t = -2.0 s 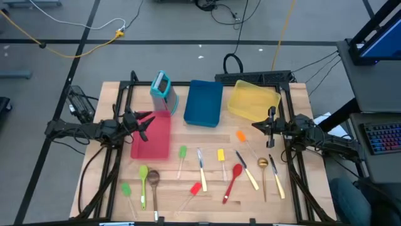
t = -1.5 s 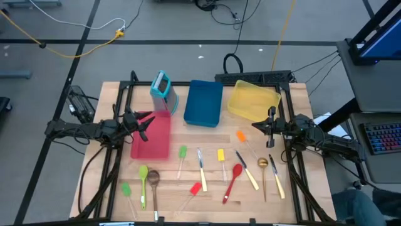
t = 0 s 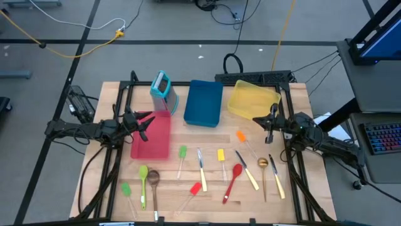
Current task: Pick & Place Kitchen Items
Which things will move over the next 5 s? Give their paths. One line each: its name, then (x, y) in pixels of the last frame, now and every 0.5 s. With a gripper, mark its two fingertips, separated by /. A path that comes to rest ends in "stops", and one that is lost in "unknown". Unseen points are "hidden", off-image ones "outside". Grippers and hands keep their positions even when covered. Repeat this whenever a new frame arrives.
robot's right gripper: (253, 120)/(253, 120) (256, 111)/(256, 111) stops

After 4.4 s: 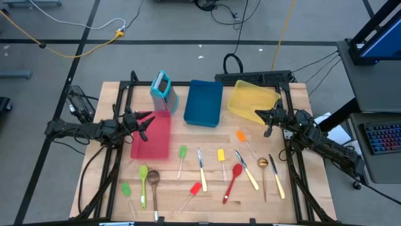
robot's left gripper: (153, 113)/(155, 117) (153, 113)/(155, 117) (153, 113)/(155, 117) (153, 112)/(155, 117) (151, 110)/(154, 114) (149, 107)/(151, 111) (148, 106)/(150, 110) (148, 109)/(149, 114) (151, 105)/(153, 110) (166, 106)/(170, 115) (172, 111)/(175, 120)
robot's right gripper: (255, 114)/(255, 113) (255, 114)/(255, 113) (255, 114)/(255, 113) (255, 114)/(255, 113) (256, 112)/(256, 112) (259, 108)/(260, 108) (257, 109)/(257, 109) (254, 111)/(255, 110) (251, 115)/(251, 110) (242, 121)/(242, 116) (247, 131)/(249, 127)

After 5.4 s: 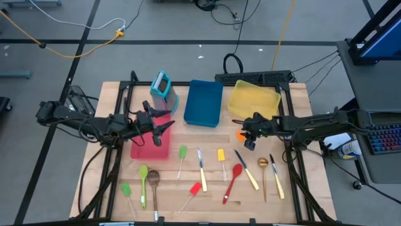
orange silicone spatula: (247, 144) (247, 144) (247, 144) (247, 144) (247, 143) (247, 142) (245, 139) (247, 125) (255, 104) (254, 103) (249, 105)
robot's right gripper: (240, 133)/(241, 130) (241, 130)/(243, 126) (242, 132)/(244, 127) (241, 138)/(244, 132) (239, 137)/(243, 132) (241, 137)/(241, 136) (232, 138)/(232, 138) (233, 114)/(234, 114) (242, 94)/(242, 93) (244, 97)/(244, 96) (242, 97)/(245, 94)

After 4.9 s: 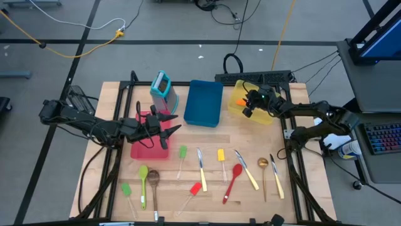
yellow silicone spatula: (222, 164) (222, 164) (222, 164) (222, 164) (222, 164) (222, 164) (222, 164) (221, 164) (222, 164) (226, 160) (232, 154)
robot's left gripper: (178, 116)/(181, 125) (178, 116)/(181, 125) (178, 115)/(181, 125) (178, 115)/(181, 125) (178, 114)/(181, 124) (180, 121)/(182, 131) (181, 125)/(182, 135) stops
robot's right gripper: (243, 98)/(245, 94) (235, 99)/(238, 95) (230, 107)/(234, 101) (223, 135)/(225, 127) (217, 148)/(218, 140) (216, 155)/(220, 147) (219, 153)/(224, 147) (218, 155)/(223, 151) (226, 156)/(226, 156) (223, 158)/(223, 158) (224, 150)/(224, 150)

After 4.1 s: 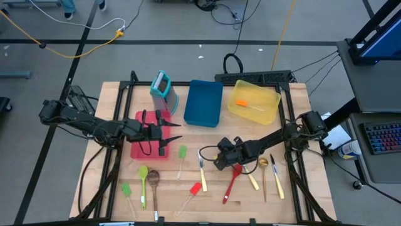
orange silicone spatula: (249, 105) (249, 105) (249, 105) (249, 105) (249, 105) (249, 105) (249, 105) (245, 114) (244, 118) stops
yellow silicone spatula: (222, 164) (228, 159) (233, 153) (242, 143) (260, 117) (262, 113) (260, 114) (258, 115) stops
robot's left gripper: (181, 126)/(182, 136) (181, 126)/(182, 136) (181, 126)/(182, 136) (181, 126)/(182, 136) (181, 126)/(182, 136) (181, 127)/(182, 137) (181, 127)/(182, 137) (181, 127)/(182, 137) (181, 127)/(182, 137) (181, 128)/(182, 137) (186, 138)/(187, 147)
robot's right gripper: (226, 156)/(226, 156) (223, 158)/(223, 158) (225, 147)/(225, 147) (241, 126)/(241, 126) (260, 99)/(260, 99) (263, 102)/(263, 102) (260, 107)/(260, 107) (259, 109)/(260, 109) (255, 108)/(259, 107) (242, 107)/(247, 103) (233, 116)/(237, 108)

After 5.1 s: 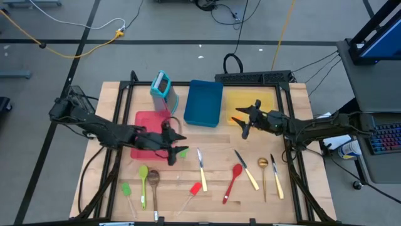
green silicone spatula: (181, 161) (181, 161) (181, 161) (181, 161) (181, 161) (182, 161) (184, 161) (186, 161) (187, 159) (189, 156) (189, 155)
pink plastic tray: (151, 135) (151, 135) (151, 135) (144, 133) stops
robot's left gripper: (187, 138)/(189, 147) (188, 146)/(192, 152) (179, 146)/(184, 152) (169, 142)/(175, 150) (177, 141)/(186, 148) (177, 145)/(185, 152) (178, 149)/(179, 150) (177, 146)/(178, 153) (176, 150)/(174, 160) (176, 155)/(176, 157) (181, 152)/(181, 152)
robot's right gripper: (232, 116)/(235, 109) (227, 117)/(230, 109) (225, 115)/(229, 107) (225, 116)/(228, 108) (224, 120)/(227, 111) stops

